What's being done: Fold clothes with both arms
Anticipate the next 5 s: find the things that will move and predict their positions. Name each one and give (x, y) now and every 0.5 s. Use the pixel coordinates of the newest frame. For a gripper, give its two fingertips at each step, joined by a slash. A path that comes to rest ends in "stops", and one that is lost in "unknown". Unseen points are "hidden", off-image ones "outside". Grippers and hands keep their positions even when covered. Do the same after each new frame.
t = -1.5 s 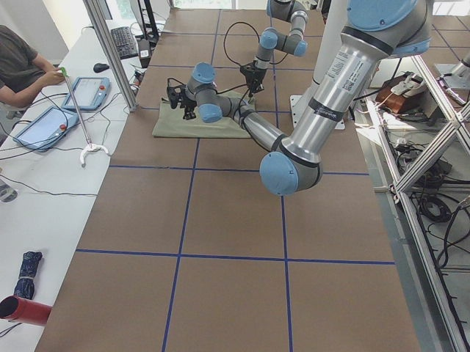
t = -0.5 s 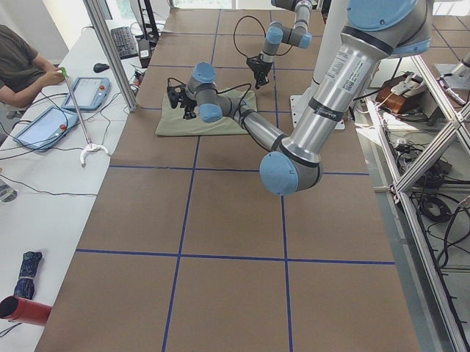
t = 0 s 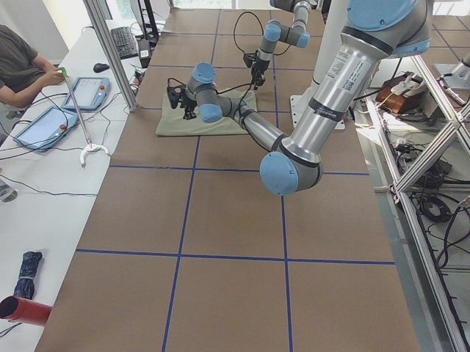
olive green shirt: (207, 114) (207, 114) (207, 114) (207, 114) (207, 114) (207, 114) (207, 114) (211, 112) (216, 110) stops
robot's left gripper: (185, 118)/(182, 108) (185, 118)/(182, 108) (185, 119)/(182, 109) (185, 119)/(182, 109) (185, 119)/(182, 109) (185, 118)/(182, 108) (185, 118)/(182, 108) (193, 116)/(189, 106) (223, 115)/(217, 106) (251, 125)/(245, 117) (267, 131)/(261, 124)
robot's right gripper: (256, 90)/(253, 85) (251, 89)/(254, 85) (244, 92)/(252, 88) (242, 95)/(251, 91) (243, 97)/(252, 93) (246, 97)/(250, 96) (247, 96)/(248, 96) (248, 92)/(248, 92) (257, 88)/(257, 88) stops

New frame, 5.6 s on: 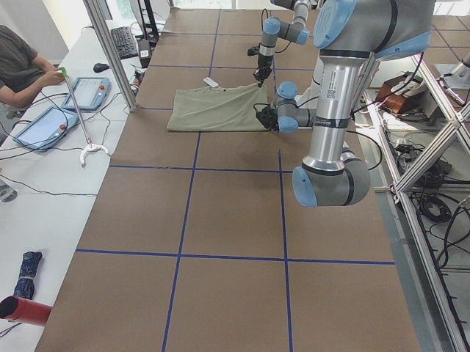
robot's left gripper: (270, 130)/(265, 125) (268, 125)/(267, 125) (271, 118)/(271, 118) (279, 102)/(279, 102) (245, 93)/(245, 93) (213, 102)/(212, 102) (194, 115)/(193, 112) (176, 123)/(174, 113) (177, 120)/(175, 111) stops
robot's right gripper: (260, 87)/(261, 87) (260, 87)/(261, 87) (267, 86)/(267, 86) (272, 79)/(273, 78) (247, 72)/(248, 72) (219, 77)/(219, 77) (206, 85)/(206, 84) (190, 79)/(196, 74) (192, 78)/(200, 70) (209, 89)/(211, 86) (219, 96)/(219, 96)

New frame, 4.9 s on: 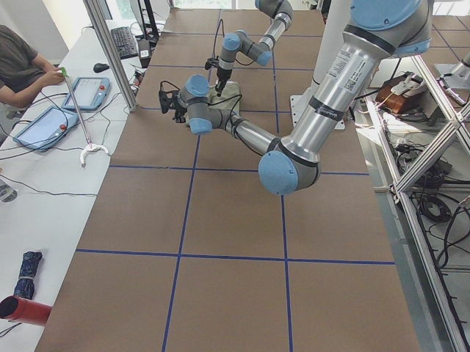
robot's left gripper: (175, 119)/(173, 109) (175, 120)/(173, 110) (175, 121)/(173, 111) (175, 137)/(175, 127) (171, 169)/(175, 159) (167, 196)/(173, 186) (174, 218)/(184, 202) (187, 235)/(198, 212) (190, 231)/(199, 207) (192, 227)/(201, 203) (191, 223)/(201, 199)
robot's right gripper: (219, 96)/(219, 96) (203, 96)/(203, 96) (181, 83)/(181, 83) (185, 60)/(185, 60) (191, 33)/(193, 31) (202, 17)/(203, 11) (214, 16)/(214, 10) (222, 16)/(222, 9) (222, 16)/(223, 10) (226, 14)/(227, 9) (227, 13)/(229, 8)

